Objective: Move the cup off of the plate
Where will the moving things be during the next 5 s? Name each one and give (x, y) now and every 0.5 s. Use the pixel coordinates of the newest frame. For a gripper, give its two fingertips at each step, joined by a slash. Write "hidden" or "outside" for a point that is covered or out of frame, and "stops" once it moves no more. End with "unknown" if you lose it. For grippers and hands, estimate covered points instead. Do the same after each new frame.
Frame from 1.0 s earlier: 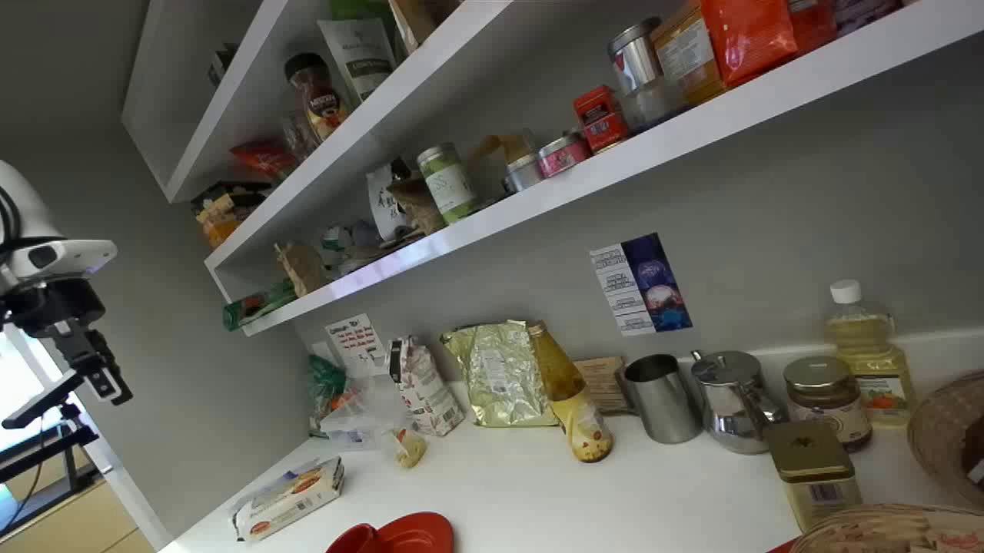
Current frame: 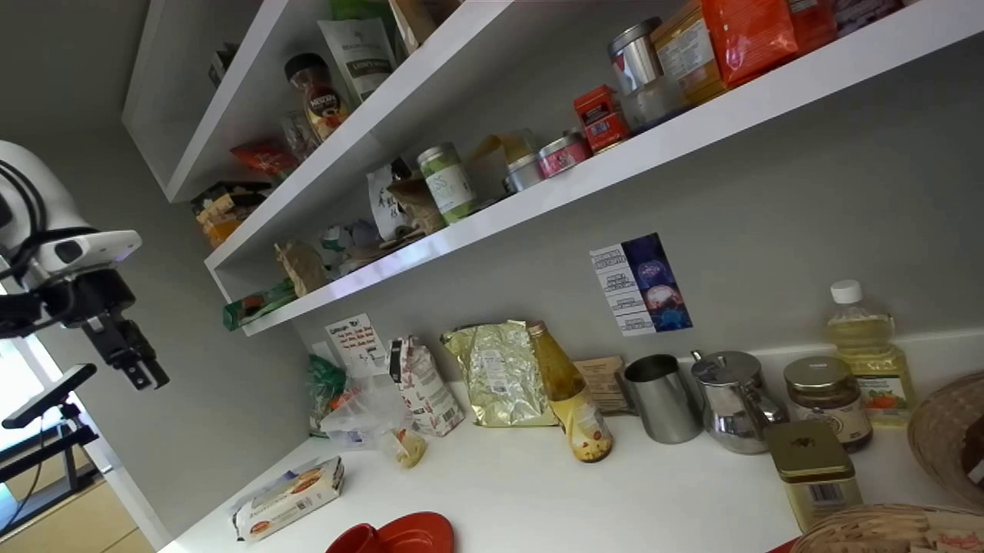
gripper: (151, 388)/(164, 385) (211, 435)/(228, 415) (222, 492)/(240, 466) (219, 540)/(238, 514) outside/(273, 537) outside/(310, 534) outside/(316, 542) outside outside outside outside

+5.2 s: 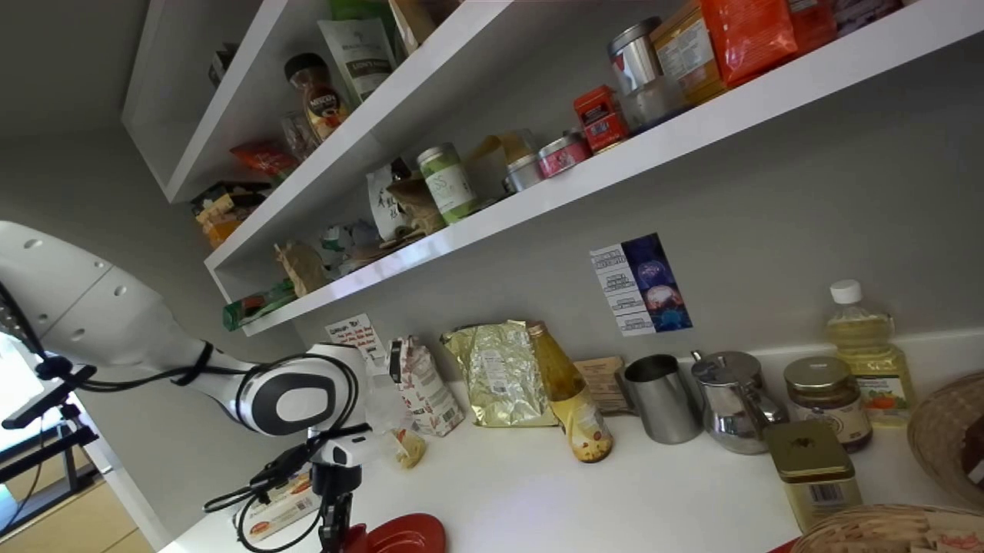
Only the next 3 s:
red cup: (349, 550) (343, 524) (320, 495) (304, 493) (307, 515) (315, 521) (318, 526)
gripper: outside (333, 529)/(334, 527) (305, 496)/(306, 494) (292, 493)/(292, 491) (296, 517)/(297, 515) (303, 529)/(304, 527) (297, 543)/(301, 534)

